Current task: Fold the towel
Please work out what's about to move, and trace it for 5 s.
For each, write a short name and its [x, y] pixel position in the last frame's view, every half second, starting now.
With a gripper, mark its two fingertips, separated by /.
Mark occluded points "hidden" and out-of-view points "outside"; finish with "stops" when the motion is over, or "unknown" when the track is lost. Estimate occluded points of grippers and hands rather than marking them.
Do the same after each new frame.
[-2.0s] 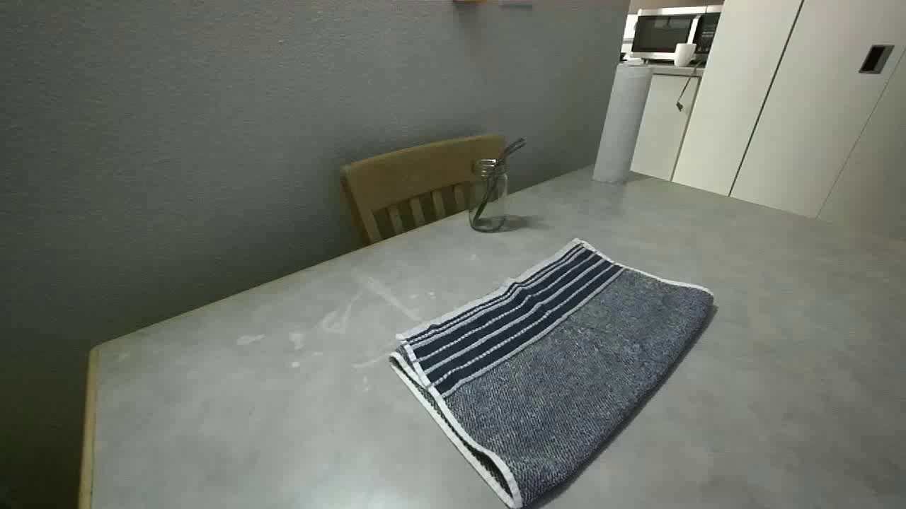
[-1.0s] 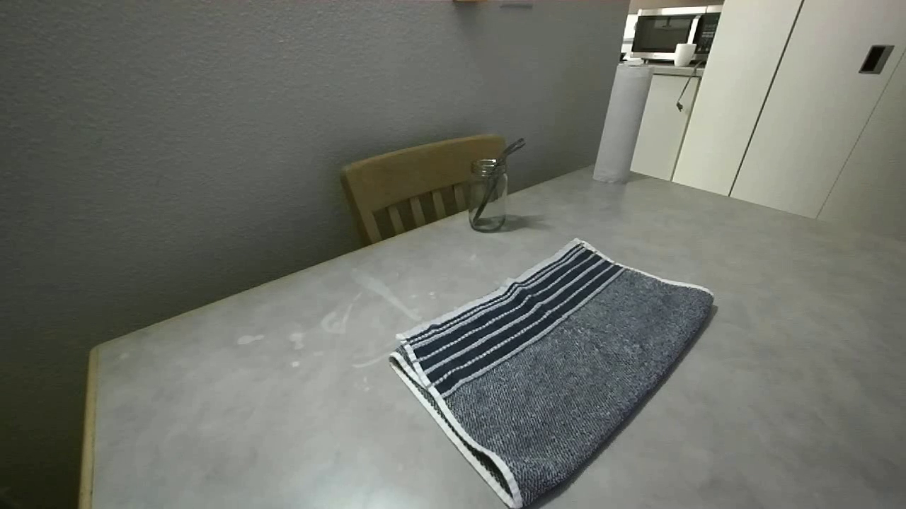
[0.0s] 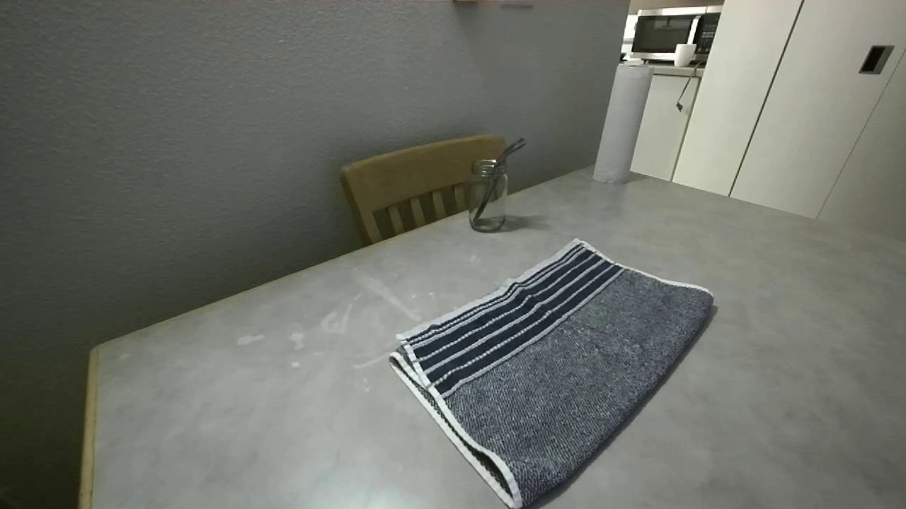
gripper: outside [686, 73]/[626, 33] [680, 85]/[622, 52] [596, 189]/[542, 192] [551, 217]/[499, 227] [550, 236]/[498, 255] [513, 297]/[462, 326] [505, 298]/[452, 326] [503, 335]/[447, 378] [499, 368]/[443, 422] [495, 391]/[439, 452]

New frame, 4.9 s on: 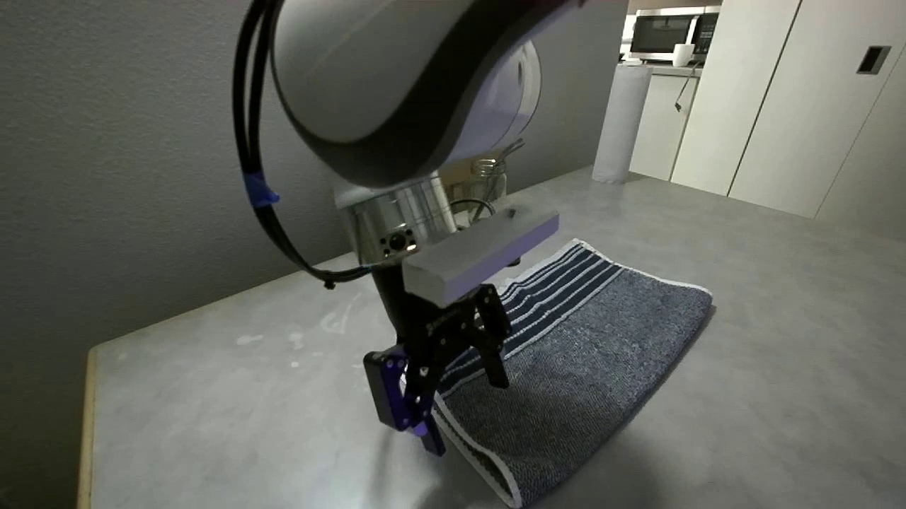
blue striped towel: [551, 359] [551, 359] [551, 359] [551, 359] [551, 359] [551, 359] [551, 359] [551, 359] [552, 359] [522, 357] [506, 355]
gripper: [496, 385]/[440, 445] [498, 408]/[439, 478] [495, 389]/[431, 448] [481, 384]/[417, 438] [483, 380]/[419, 432] [492, 375]/[428, 425] [508, 366]/[446, 416] [502, 370]/[447, 415] [468, 397]/[444, 415] [408, 397]/[404, 399] [376, 388]/[373, 390]

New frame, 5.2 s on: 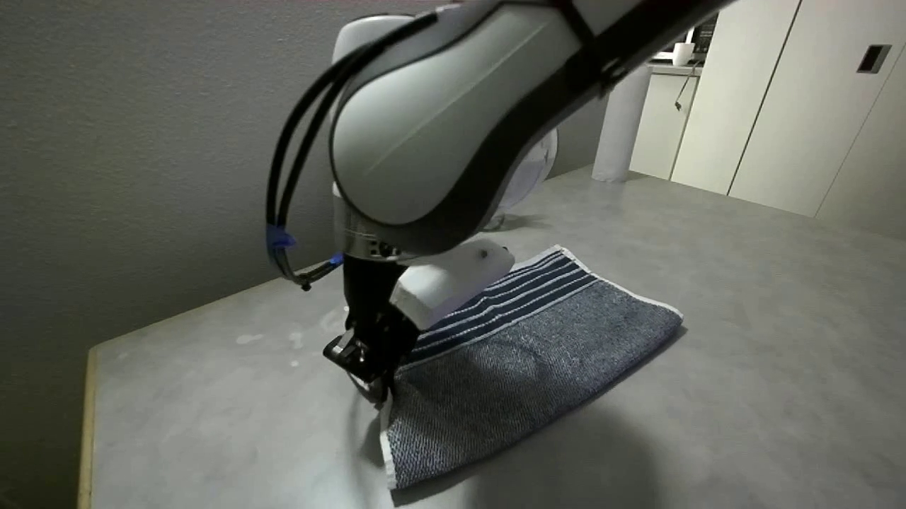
blue striped towel: [501, 355] [521, 358] [540, 361] [554, 357] [563, 349] [585, 328] [606, 307] [605, 309] [604, 311] [608, 306] [610, 299]
gripper: [382, 392]/[379, 395] [429, 381]/[427, 384] [480, 351]/[478, 353] [512, 344]/[512, 346] [557, 302]/[557, 303] [592, 265]/[592, 266] [617, 232]/[617, 233] [617, 234]/[617, 235] [617, 234]/[617, 236] [617, 235]/[617, 236] [631, 212]/[631, 214]

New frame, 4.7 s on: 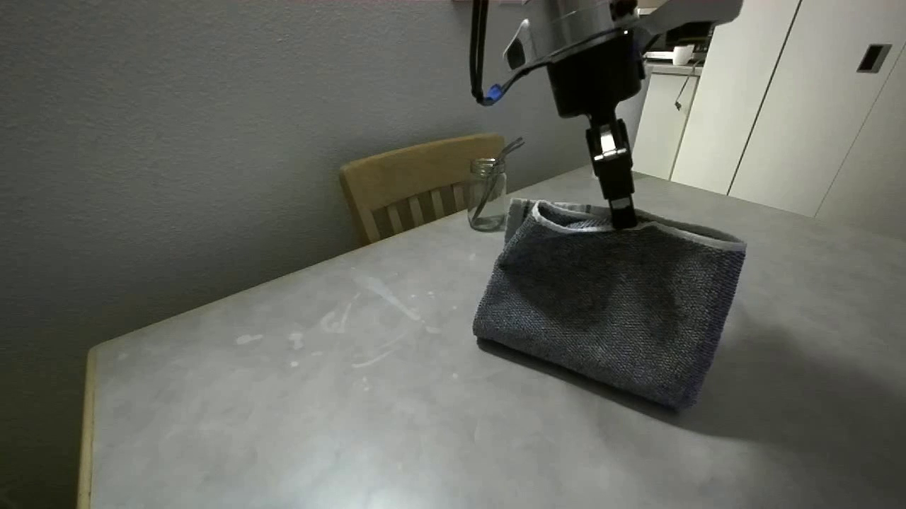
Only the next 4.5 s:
blue striped towel: [610, 301] [611, 297] [611, 292] [611, 291] [605, 309] [601, 312] [599, 305] [597, 311] stops
gripper: [622, 224]/[623, 225] [635, 209]/[636, 210] [630, 205]/[630, 206] [624, 215]/[624, 216] [618, 249]/[618, 250] [606, 257]/[605, 258] [604, 248]/[603, 250] [603, 239]/[599, 250] [603, 174]/[589, 200] [609, 148]/[590, 175]

